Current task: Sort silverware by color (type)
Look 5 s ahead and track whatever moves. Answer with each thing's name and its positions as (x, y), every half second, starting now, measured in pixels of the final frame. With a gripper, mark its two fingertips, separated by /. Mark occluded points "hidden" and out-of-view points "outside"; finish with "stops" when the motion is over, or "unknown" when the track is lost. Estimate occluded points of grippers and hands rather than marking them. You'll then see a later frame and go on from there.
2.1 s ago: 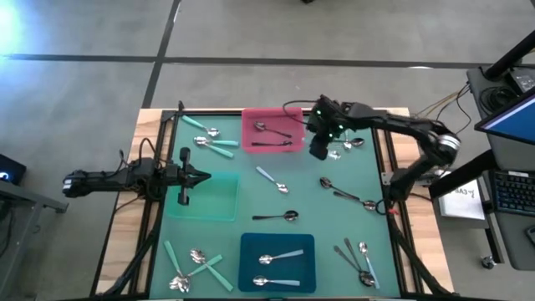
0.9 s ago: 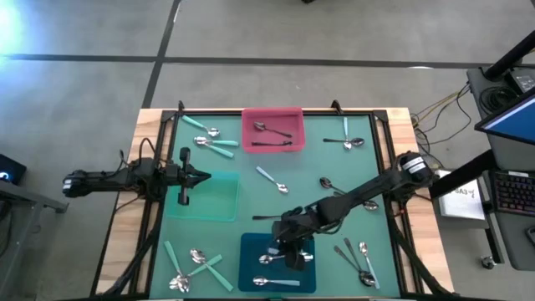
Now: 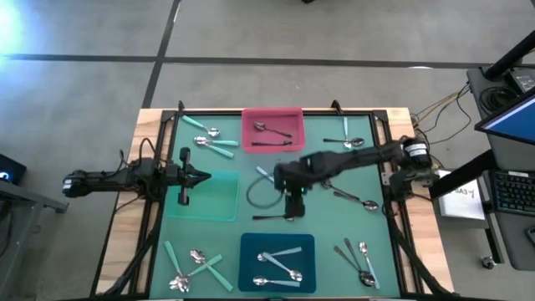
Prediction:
robot's right gripper: (287, 202)/(288, 193) (303, 179)/(304, 172) (310, 162)/(311, 154) (329, 170)/(331, 164) (333, 187)/(336, 181) (336, 186)/(339, 180) (337, 187)/(340, 181) (339, 187)/(341, 183) (331, 184)/(333, 179) (332, 190)/(334, 185) (330, 178)/(332, 173)

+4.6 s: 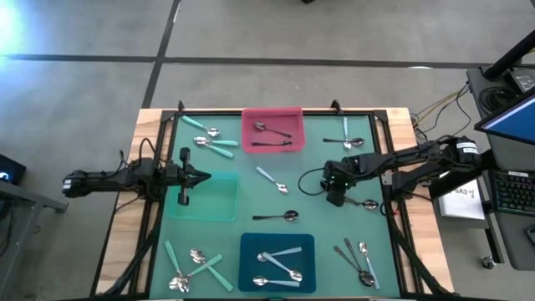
dark metal spoon: (339, 191) (338, 189) (337, 188) (337, 187) (336, 186) (328, 179) (300, 159) (288, 150) (277, 142) (273, 139) (273, 139)
robot's right gripper: (332, 189)/(334, 184) (330, 180)/(332, 175) (337, 187)/(339, 183) (337, 186)/(339, 181) (337, 186)/(337, 184) (325, 181)/(325, 181) (289, 157)/(289, 157) (276, 129)/(276, 129) (273, 128)/(274, 126) (272, 164)/(273, 157) (271, 174)/(273, 168)

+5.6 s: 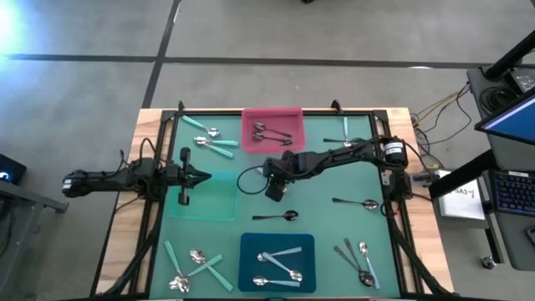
blue-handled spoon: (273, 180) (273, 180) (273, 183) (273, 224) (278, 258) (277, 269) (275, 276) stops
robot's left gripper: (211, 176)/(211, 176) (211, 176)/(211, 176) (211, 176)/(211, 176) (211, 176)/(211, 176) (211, 176)/(211, 176) (211, 176)/(211, 176) (211, 176)/(211, 176) (208, 172)/(208, 172) (193, 151)/(193, 151) (207, 148)/(207, 148) (214, 146)/(214, 146)
robot's right gripper: (272, 180)/(275, 174) (272, 183)/(275, 178) (273, 183)/(273, 182) (274, 223)/(274, 223) (284, 264)/(284, 263) (287, 263)/(286, 255) (292, 239)/(292, 232) (292, 223)/(292, 216) (288, 204)/(289, 198) (286, 187)/(287, 181) (288, 161)/(290, 156)

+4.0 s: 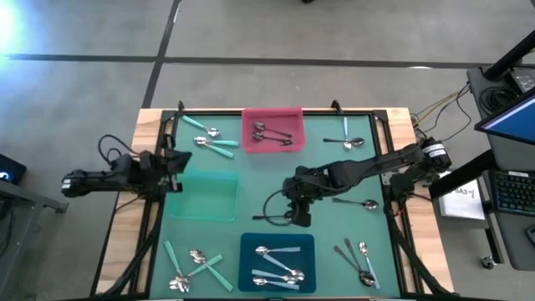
green-handled spoon: (214, 148) (214, 148) (214, 148) (214, 148) (214, 148) (214, 148) (213, 150) (211, 154) (209, 158) (211, 172) (212, 187)
green plastic bin: (203, 196) (203, 196) (203, 196) (203, 196) (203, 196) (204, 193) (205, 192) (207, 194) (209, 195) (213, 205) (216, 212)
robot's left gripper: (192, 153)/(192, 153) (207, 149)/(207, 149) (214, 146)/(214, 146) (217, 147)/(217, 147) (219, 154)/(219, 154) (226, 151)/(227, 156) (226, 151)/(227, 156) (224, 155)/(224, 158) (227, 154)/(227, 157) (227, 182)/(226, 186) (231, 181)/(231, 185)
robot's right gripper: (288, 205)/(289, 199) (286, 189)/(287, 183) (288, 162)/(290, 157) (293, 157)/(295, 152) (293, 157)/(294, 151) (296, 159)/(297, 152) stops

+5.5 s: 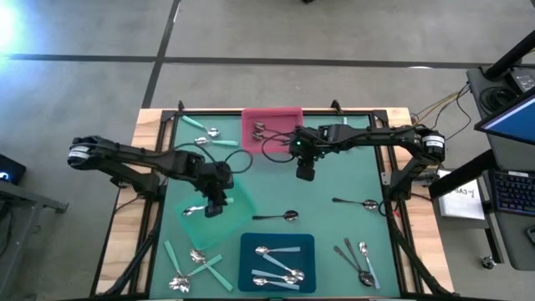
green-handled spoon: (208, 206) (202, 211) (206, 207) (209, 198) (210, 189) stops
green plastic bin: (216, 212) (216, 213) (214, 212) (212, 204) (211, 195) stops
robot's left gripper: (226, 201)/(226, 204) (224, 206)/(224, 209) (223, 202)/(223, 210) (222, 193)/(219, 200) (226, 186)/(224, 191) (220, 202)/(220, 207) (195, 246)/(195, 252) (181, 257)/(185, 261) (207, 264)/(206, 270) (212, 265)/(210, 271) (213, 266)/(212, 270)

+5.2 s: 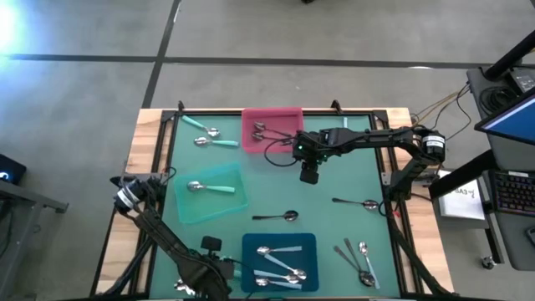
green-handled spoon: (217, 268) (218, 271) (215, 273) (214, 273) (215, 274) (216, 273) (217, 271) (218, 267) (219, 264) (208, 227) (197, 191)
robot's left gripper: (213, 268)/(213, 269) (212, 268)/(211, 268) (219, 259)/(219, 259) (226, 264)/(226, 267) (220, 275)/(216, 285) (222, 273)/(217, 283) (225, 267)/(220, 276) (223, 266)/(221, 271) (221, 268)/(221, 270) (213, 222)/(213, 224) (206, 194)/(206, 197)

